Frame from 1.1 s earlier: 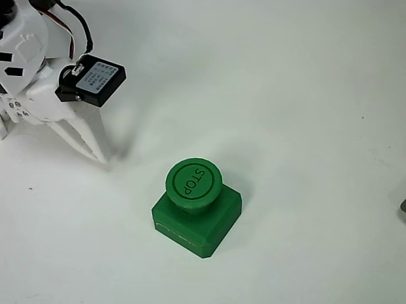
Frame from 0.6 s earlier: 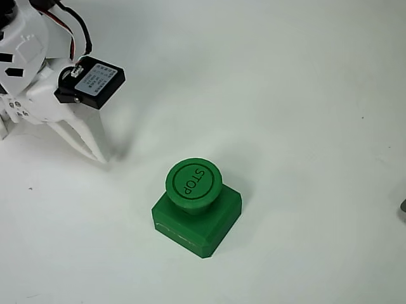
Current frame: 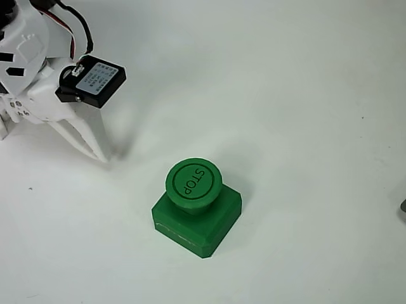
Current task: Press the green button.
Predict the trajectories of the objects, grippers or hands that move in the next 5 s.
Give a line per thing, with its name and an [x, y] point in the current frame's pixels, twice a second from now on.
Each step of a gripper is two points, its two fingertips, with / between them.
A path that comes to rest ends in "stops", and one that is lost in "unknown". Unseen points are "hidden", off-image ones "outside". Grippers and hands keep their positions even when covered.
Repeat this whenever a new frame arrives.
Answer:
green stop button: [197, 208] [197, 208] [197, 208] [197, 208] [197, 208] [197, 208] [197, 209] [198, 210] [198, 211] [184, 211] [178, 211]
white robot gripper: [98, 159]/[107, 162] [107, 151]/[117, 154] [117, 142]/[126, 146] [126, 134]/[136, 138] [148, 145]/[159, 150] [171, 157]/[182, 162] [190, 168]/[201, 173] [194, 172]/[205, 177] [202, 171]/[212, 176] [187, 169]/[198, 175] [179, 168]/[189, 173]

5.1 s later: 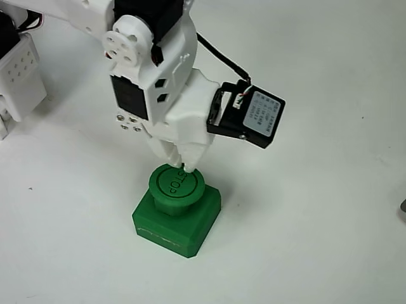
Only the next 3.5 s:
white robot gripper: [178, 167]/[188, 172] [167, 157]/[177, 162] [136, 126]/[146, 129] [105, 94]/[115, 96] [124, 125]/[133, 125] [142, 155]/[152, 154] [112, 159]/[121, 161] [97, 159]/[105, 162]

